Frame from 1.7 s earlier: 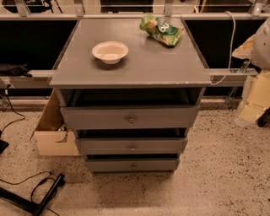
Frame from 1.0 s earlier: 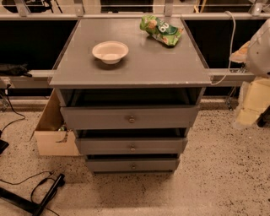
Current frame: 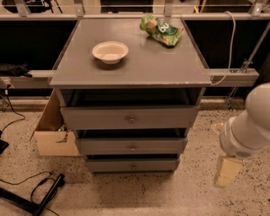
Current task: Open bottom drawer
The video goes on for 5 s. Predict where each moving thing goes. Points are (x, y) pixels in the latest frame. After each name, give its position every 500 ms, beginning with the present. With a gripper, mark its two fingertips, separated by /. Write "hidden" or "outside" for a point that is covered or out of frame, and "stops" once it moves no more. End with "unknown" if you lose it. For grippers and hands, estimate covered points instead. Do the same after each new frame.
robot gripper with yellow fingers: (213, 127)/(220, 186) (211, 137)/(215, 193) (205, 142)/(209, 196) (196, 146)/(201, 197) (183, 155)/(190, 200) (178, 157)/(184, 198) (170, 160)/(177, 198) (164, 162)/(171, 197) (160, 163)/(167, 194) (158, 160)/(163, 191) (157, 158)/(159, 187)

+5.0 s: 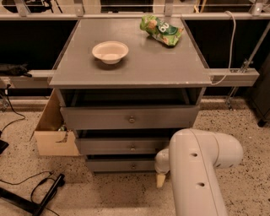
grey wooden drawer: (133, 163) (133, 163) (133, 163) (133, 165) (133, 167) (133, 168) (133, 169) stops
robot gripper with yellow fingers: (157, 158)/(159, 187) (158, 162)/(159, 181) (159, 165)/(159, 174) (160, 166)/(161, 174) (161, 167)/(162, 174) (161, 168)/(163, 175) (162, 170)/(163, 176) (163, 172)/(164, 179) (163, 172)/(164, 179) (163, 172)/(164, 180) (163, 167)/(165, 187)

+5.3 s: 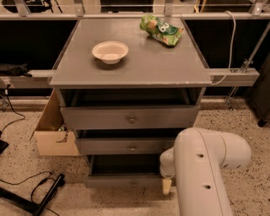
robot gripper with yellow fingers: (163, 163)/(166, 194) (161, 169)/(162, 198) (159, 170)/(160, 195) (160, 177)/(161, 193) (162, 184)/(162, 191) (162, 184)/(163, 191) (163, 184)/(164, 191) (163, 184)/(164, 191) (163, 184)/(164, 191) (163, 184)/(163, 192) (163, 179)/(164, 201)

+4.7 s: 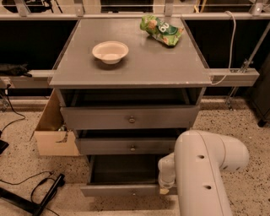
robot gripper with yellow fingers: (163, 183)/(163, 194) (163, 177)/(164, 204) (158, 173)/(159, 205) (152, 171)/(152, 202) (147, 172)/(147, 204) (145, 174)/(145, 206) (146, 174)/(145, 205) (147, 180)/(145, 202) (147, 183)/(146, 196) (147, 185)/(146, 192) (147, 185)/(146, 192)

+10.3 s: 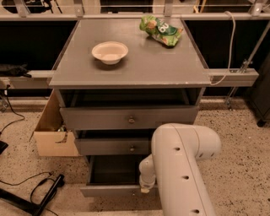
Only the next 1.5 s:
robot gripper with yellow fingers: (145, 185)/(144, 192) (145, 185)/(144, 192) (145, 185)/(144, 192) (145, 177)/(144, 202)

